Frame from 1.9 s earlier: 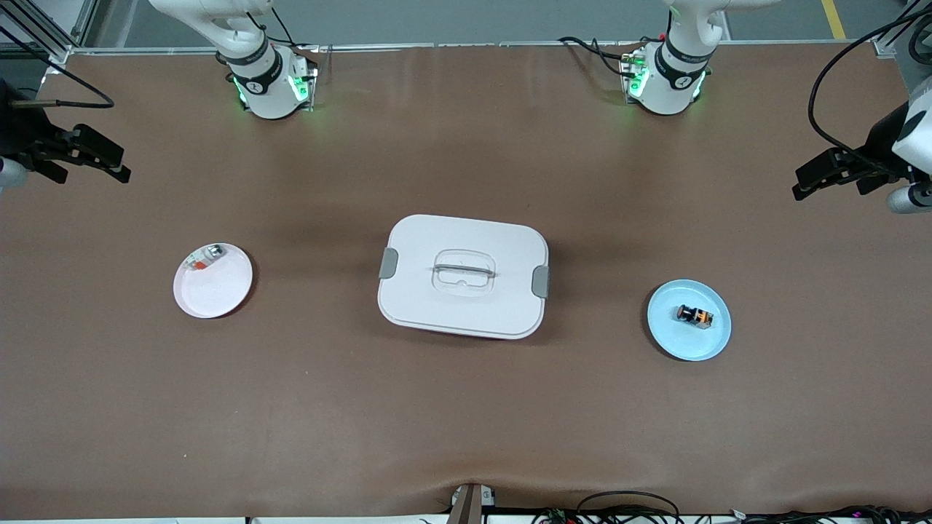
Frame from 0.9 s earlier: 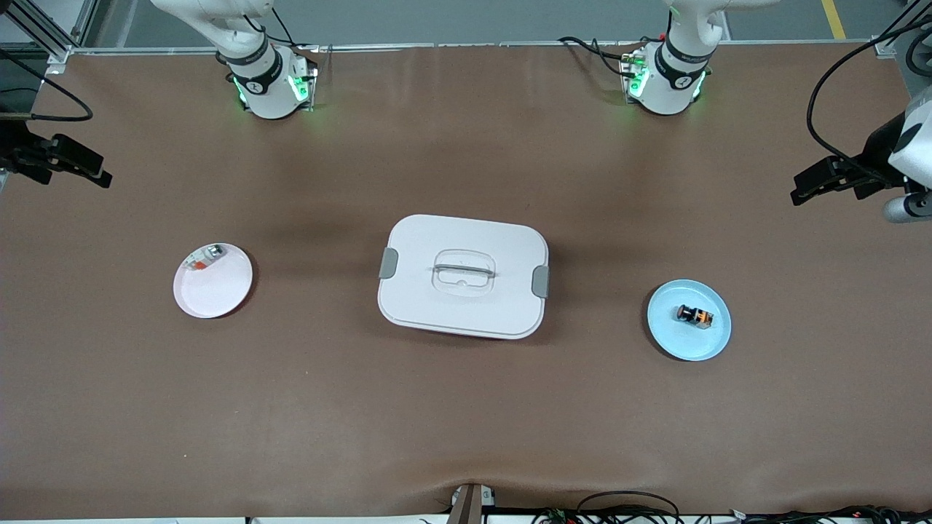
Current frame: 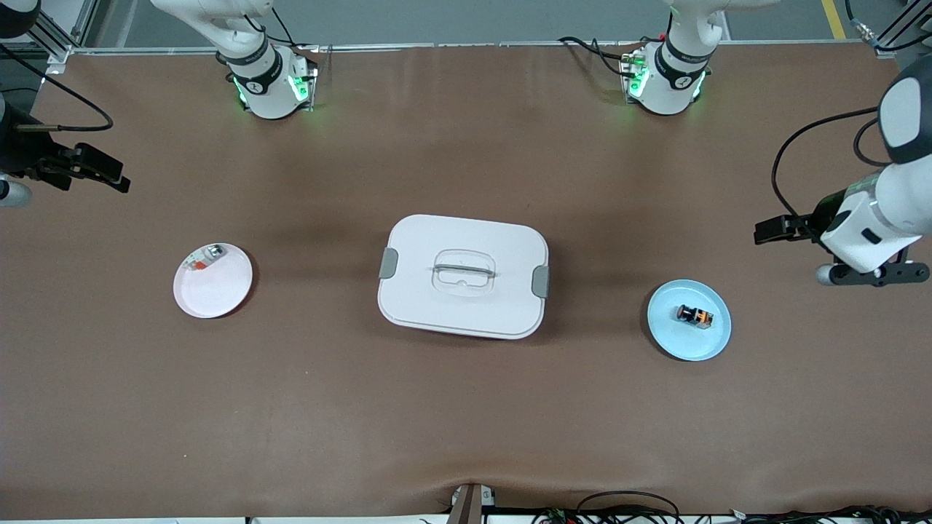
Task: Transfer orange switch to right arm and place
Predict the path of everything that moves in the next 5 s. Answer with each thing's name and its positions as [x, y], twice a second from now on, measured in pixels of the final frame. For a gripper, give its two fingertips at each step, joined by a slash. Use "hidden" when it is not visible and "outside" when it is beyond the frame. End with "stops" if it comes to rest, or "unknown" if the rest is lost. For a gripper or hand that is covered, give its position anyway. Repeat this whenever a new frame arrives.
robot's left gripper: [759, 239]/[811, 237] [735, 262]/[783, 268] [718, 271]/[762, 284] [702, 292]/[743, 305] [693, 296]/[732, 310] [687, 303]/[725, 317] [682, 306]/[719, 320] [679, 309]/[717, 323] stops
robot's right gripper: [72, 187]/[127, 187] [76, 184]/[131, 185] [74, 180]/[129, 180] [70, 180]/[125, 181] [72, 183]/[127, 184] [62, 185]/[116, 188] [23, 175]/[81, 179] [29, 177]/[86, 181] [47, 178]/[103, 181] [54, 180]/[110, 182] [50, 173]/[105, 178]

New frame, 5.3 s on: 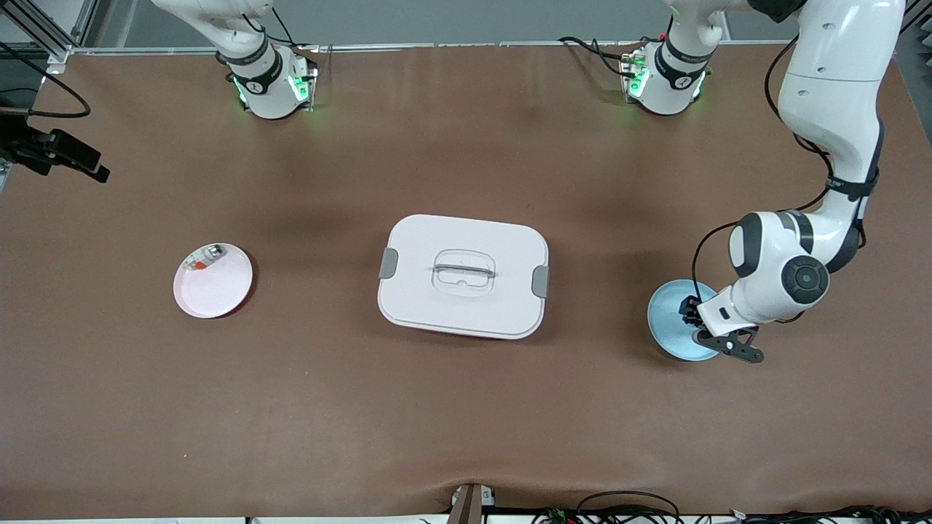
orange and black switch: [698, 317] [705, 307] [699, 286] [678, 263] [635, 231] [563, 196] [498, 161] [458, 154] [438, 159] stops
robot's left gripper: [687, 317]/[716, 327] [695, 304]/[727, 310] [691, 286]/[726, 283] [673, 265]/[704, 251] [630, 247]/[651, 221] [553, 219]/[574, 192] [485, 182]/[501, 148] [446, 185]/[456, 148] [430, 192]/[437, 154] stops
robot's right gripper: [51, 172]/[106, 177] [52, 172]/[107, 177] [55, 172]/[111, 176] [58, 174]/[114, 174] [58, 170]/[115, 170] [89, 190]/[143, 188] [107, 206]/[157, 205] [111, 210]/[161, 206] [209, 210]/[248, 204] [303, 209]/[336, 198] [376, 198]/[409, 177]

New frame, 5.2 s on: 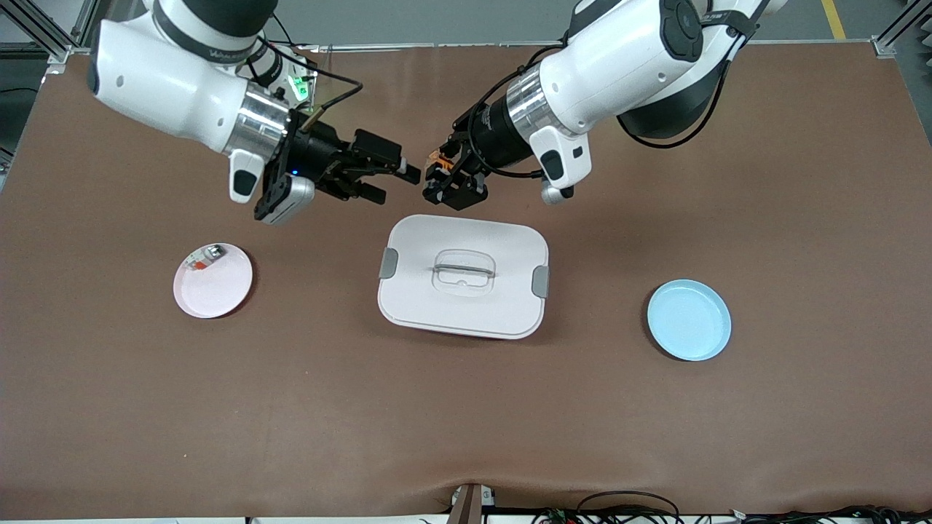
orange and black switch: [440, 163] [440, 164] [440, 166] [440, 166] [440, 167] [440, 167] [440, 169] [440, 171] [440, 179] [416, 201] [370, 222]
robot's left gripper: [430, 198]/[436, 160] [430, 198]/[436, 160] [430, 199]/[436, 161] [430, 199]/[435, 161] [430, 199]/[435, 161] [430, 200]/[436, 161] [431, 200]/[436, 162] [431, 201]/[436, 163] [433, 206]/[440, 155] [437, 208]/[444, 158] [449, 220]/[455, 170]
robot's right gripper: [395, 190]/[429, 168] [426, 168]/[462, 143] [428, 168]/[466, 142] [426, 170]/[465, 145] [431, 167]/[470, 140] [443, 168]/[470, 150] [452, 172]/[469, 161] [452, 172]/[469, 161] [453, 179]/[471, 168] [445, 188]/[463, 174] [370, 222]/[385, 205]

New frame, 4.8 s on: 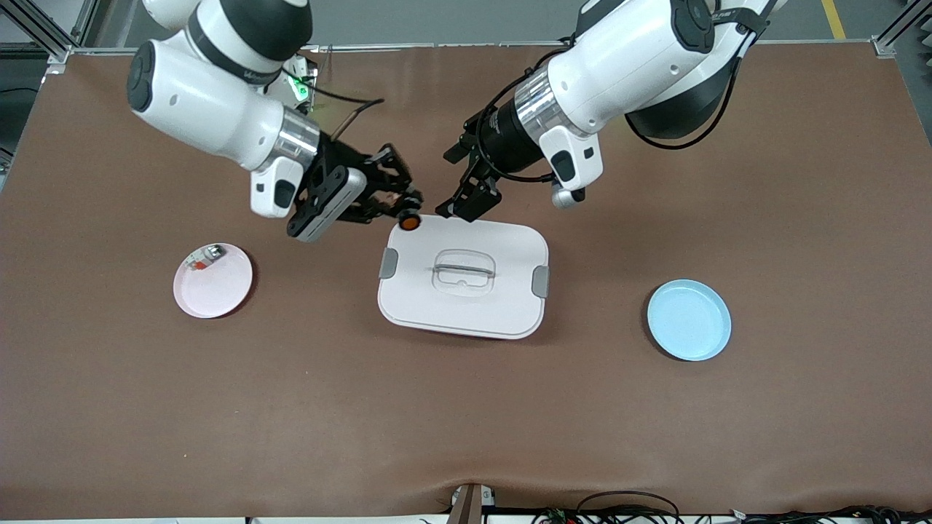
orange and black switch: [403, 213] [335, 232] [283, 246] [252, 254] [221, 262] [205, 267] [210, 269] [216, 272] stops
robot's left gripper: [441, 212]/[447, 161] [462, 236]/[466, 186] [498, 261]/[498, 211] [531, 261]/[537, 216] [576, 257]/[597, 224] [620, 251]/[660, 237] [680, 260]/[727, 259] [747, 274]/[796, 270] [782, 252]/[836, 246] [802, 241]/[859, 234] [821, 233]/[881, 225]
robot's right gripper: [416, 206]/[433, 189] [326, 236]/[340, 217] [278, 250]/[289, 232] [250, 266]/[258, 248] [209, 275]/[216, 258] [203, 279]/[209, 263] [209, 278]/[215, 262] [216, 284]/[221, 269] [219, 287]/[224, 272] [222, 286]/[226, 271] [215, 297]/[225, 264]

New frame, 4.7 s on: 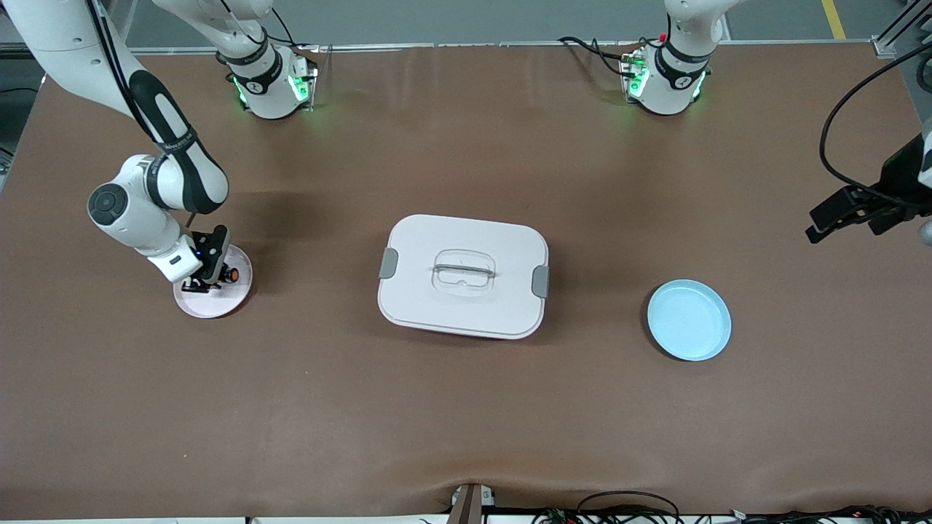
robot's left gripper: [812, 238]/[870, 230] [821, 233]/[880, 225] [820, 234]/[880, 226] [811, 234]/[872, 226] [813, 215]/[873, 207] [811, 194]/[871, 187] [803, 207]/[863, 201] stops
robot's right gripper: [221, 289]/[226, 270] [215, 298]/[225, 263] [213, 300]/[224, 265] [209, 302]/[219, 266] [195, 302]/[203, 263] [170, 289]/[191, 252] [131, 278]/[164, 245] [91, 251]/[139, 231] [79, 242]/[132, 241] [71, 236]/[123, 247] [53, 215]/[108, 227]

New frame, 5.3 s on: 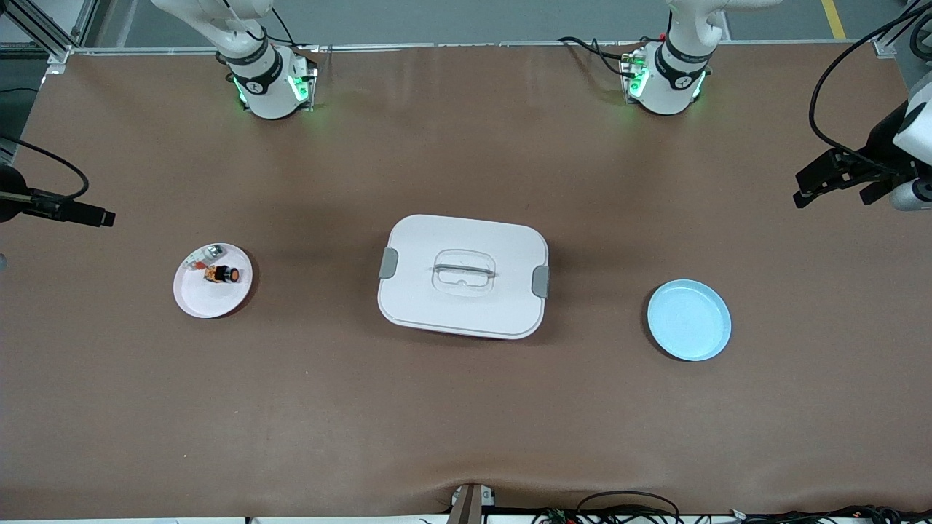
robot's right gripper: [59, 209]/[113, 220] [58, 207]/[112, 219] [70, 206]/[121, 218] [66, 198]/[117, 210] [67, 194]/[117, 206] [74, 175]/[124, 187] [80, 172]/[129, 183] [86, 167]/[135, 178] [83, 165]/[132, 175] [84, 172]/[134, 181] [77, 174]/[130, 178]

